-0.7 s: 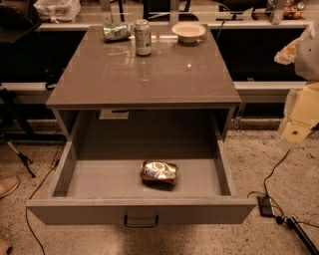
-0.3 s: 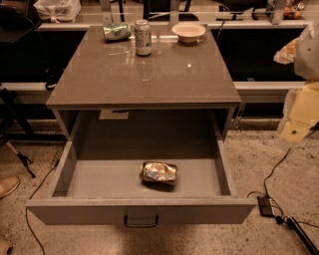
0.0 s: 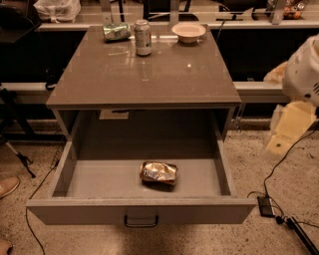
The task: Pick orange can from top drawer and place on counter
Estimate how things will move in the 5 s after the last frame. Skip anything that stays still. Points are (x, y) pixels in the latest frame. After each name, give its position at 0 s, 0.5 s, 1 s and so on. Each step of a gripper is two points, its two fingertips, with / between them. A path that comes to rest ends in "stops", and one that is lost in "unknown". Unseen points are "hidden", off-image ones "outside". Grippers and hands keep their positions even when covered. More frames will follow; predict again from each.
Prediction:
dented orange can: (159, 173) (159, 173) (159, 173) (159, 173) (159, 173) (159, 173) (159, 173) (159, 173) (159, 171) (160, 170) (168, 166)
robot gripper with yellow fingers: (269, 157)/(265, 80) (227, 183)/(235, 123) (204, 190)/(218, 137) (189, 188)/(207, 137) (175, 186)/(195, 136) (164, 186)/(185, 136) (157, 188)/(176, 139) (154, 190)/(172, 143) (154, 185)/(167, 151) (156, 180)/(163, 159) (165, 176)/(171, 155)

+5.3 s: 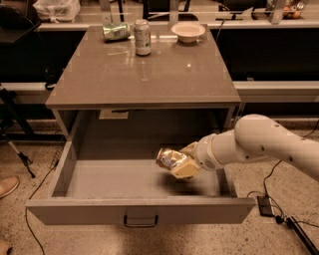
dented orange can: (175, 163) (185, 152) (193, 130) (198, 99) (187, 75) (176, 51) (168, 46) (162, 50) (157, 54) (154, 59) (153, 65)
robot gripper with yellow fingers: (172, 173)/(178, 152) (182, 163)/(188, 141) (189, 141)/(197, 118) (193, 111)/(202, 87) (182, 86)/(191, 63) (170, 60)/(181, 39) (163, 54)/(174, 34) (157, 57)/(170, 39) (152, 61)/(166, 44) (150, 66)/(163, 49) (149, 72)/(161, 55)

